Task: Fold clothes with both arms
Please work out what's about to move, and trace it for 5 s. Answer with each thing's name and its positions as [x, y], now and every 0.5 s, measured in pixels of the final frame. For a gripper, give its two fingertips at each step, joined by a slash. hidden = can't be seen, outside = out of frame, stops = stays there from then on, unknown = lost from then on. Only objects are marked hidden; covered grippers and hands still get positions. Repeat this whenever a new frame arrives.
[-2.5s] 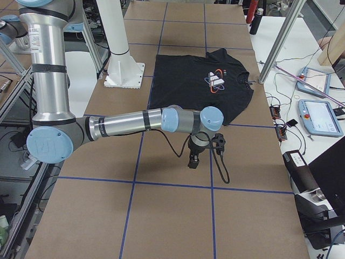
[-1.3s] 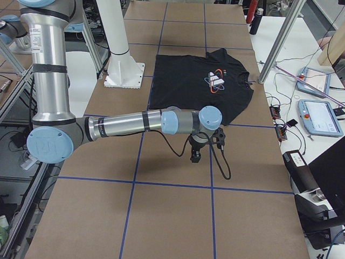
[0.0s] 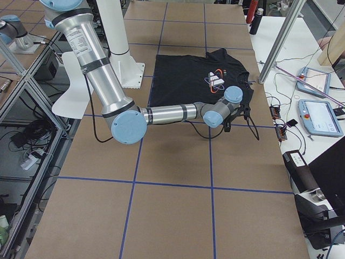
robot's left gripper: outside outside outside outside outside outside outside outside outside outside [211, 13]/[209, 16]
robot's right gripper: [225, 116]/[226, 130] [226, 115]/[228, 127] [225, 117]/[226, 128] [225, 121]/[226, 128] [225, 125]/[225, 125] [225, 114]/[225, 114] [220, 94]/[220, 94] [219, 85]/[219, 85] [220, 87]/[220, 87] [222, 80]/[221, 87] [214, 76]/[213, 89]

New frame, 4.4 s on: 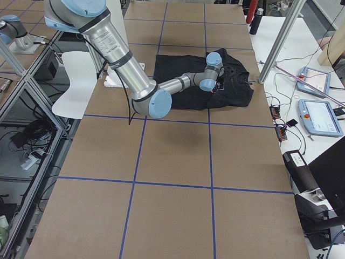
robot's left gripper: outside [209, 7]/[207, 11] [215, 27]/[213, 30] [219, 37]/[218, 41] [220, 43]/[220, 46] [221, 47]/[220, 49] stops
robot's right gripper: [222, 82]/[221, 88] [217, 76]/[216, 88] [210, 78]/[208, 91] [208, 80]/[207, 93] stops

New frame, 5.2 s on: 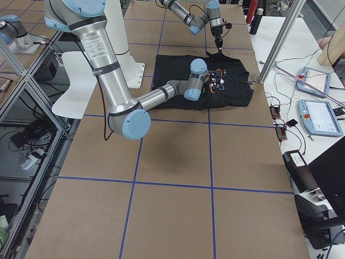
robot's left gripper: [219, 53]/[220, 53] [221, 60]/[221, 60] [223, 62]/[223, 62] [223, 60]/[224, 61] [214, 52]/[216, 52] [213, 50]/[215, 50] [213, 51]/[215, 51] stops
robot's right gripper: [208, 81]/[206, 94] [208, 82]/[206, 94] [207, 83]/[206, 95] [207, 83]/[204, 95] [191, 91]/[186, 102] [169, 99]/[162, 109] [159, 101]/[152, 110] [154, 104]/[148, 112] [152, 105]/[148, 111] [151, 105]/[147, 110] [148, 107]/[148, 107]

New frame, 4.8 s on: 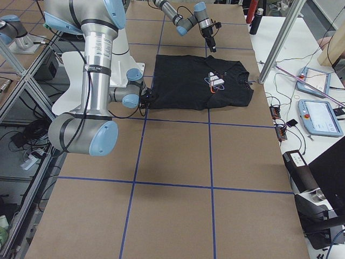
black printed T-shirt: [200, 83] [199, 84] [196, 84] [195, 85] [195, 85] [195, 85] [195, 85] [195, 85] [192, 83] stops
robot's left gripper: [212, 52]/[214, 52] [203, 50]/[206, 50] [179, 48]/[182, 49] [162, 51]/[165, 54] [153, 54]/[156, 57] [152, 55]/[155, 58] [153, 56]/[154, 58] [153, 55]/[153, 55] [150, 47]/[150, 47] [146, 41]/[146, 41] [156, 38]/[156, 38]
robot's right gripper: [149, 108]/[149, 108] [146, 105]/[146, 105] [139, 99]/[139, 99] [138, 98]/[138, 98] [138, 99]/[138, 99] [139, 100]/[138, 100] [139, 100]/[139, 100] [140, 99]/[140, 99] [140, 97]/[140, 97] [139, 92]/[139, 92] [151, 94]/[151, 94]

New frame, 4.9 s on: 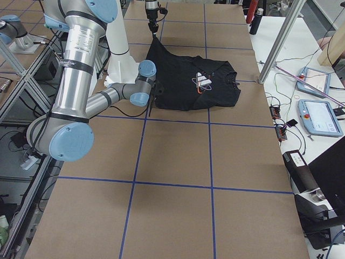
black printed T-shirt: [192, 80] [198, 81] [204, 81] [207, 81] [209, 81] stops
robot's left gripper: [153, 39]/[153, 39] [177, 37]/[177, 37] [195, 37]/[195, 37] [206, 41]/[206, 41] [214, 45]/[214, 46] [216, 49]/[216, 49] [217, 50]/[217, 50] [219, 49]/[220, 49] stops
robot's right gripper: [148, 93]/[148, 93] [175, 93]/[174, 93] [195, 96]/[195, 96] [210, 98]/[209, 98] [219, 100]/[219, 100] [221, 102]/[221, 102] [224, 103]/[224, 103] [228, 100]/[227, 101] [215, 90]/[209, 97] [197, 96]/[191, 102] [192, 102]/[185, 108]

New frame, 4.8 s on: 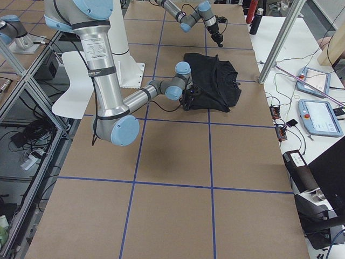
black printed T-shirt: [210, 83] [210, 83] [210, 83] [210, 83] [204, 84] [192, 87] [179, 89] [176, 90] stops
robot's left gripper: [219, 47]/[221, 47] [219, 47]/[221, 47] [219, 47]/[221, 47] [219, 47]/[221, 47] [219, 47]/[221, 47] [219, 45]/[221, 45] [217, 44]/[218, 44] [210, 43]/[211, 43] [194, 46]/[196, 46] [182, 52]/[185, 53] [181, 56]/[184, 57]
robot's right gripper: [193, 99]/[186, 106] [191, 103]/[185, 109] [189, 105]/[184, 110] [187, 106]/[186, 106] [181, 103]/[181, 103] [160, 96]/[160, 96] [135, 89]/[135, 89] [132, 86]/[128, 89] [159, 83]/[150, 90] [187, 84]/[178, 93] [192, 86]/[183, 95]

